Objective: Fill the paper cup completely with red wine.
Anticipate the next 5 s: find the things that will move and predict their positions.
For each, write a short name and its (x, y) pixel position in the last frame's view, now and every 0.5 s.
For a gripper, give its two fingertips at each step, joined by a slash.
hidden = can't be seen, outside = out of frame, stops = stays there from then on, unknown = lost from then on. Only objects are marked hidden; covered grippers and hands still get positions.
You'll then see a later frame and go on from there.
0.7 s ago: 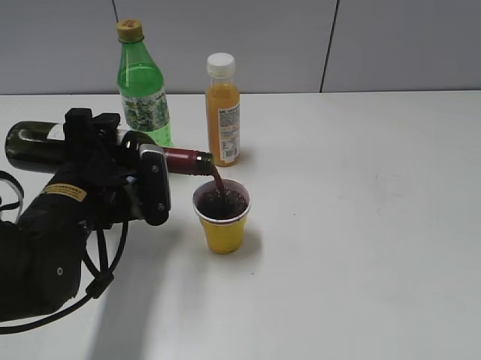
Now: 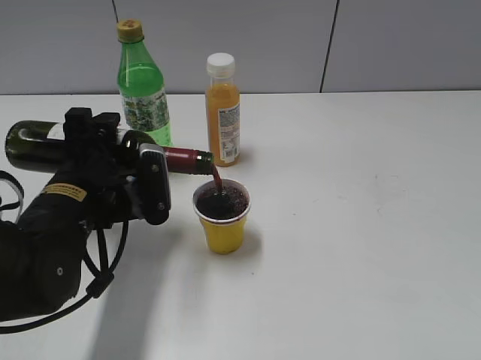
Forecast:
dark glass wine bottle: (98, 151) (107, 144) (106, 135) (71, 119) (36, 102) (52, 115) (68, 128) (74, 133) stops
robot's left gripper: (108, 120)/(113, 159) (120, 116)/(137, 154) (103, 113)/(144, 138) (44, 87)/(92, 91) (23, 79)/(64, 85) (38, 105)/(74, 110) (55, 109)/(88, 115) (67, 112)/(100, 122) (59, 101)/(100, 113) (23, 51)/(72, 66) outside

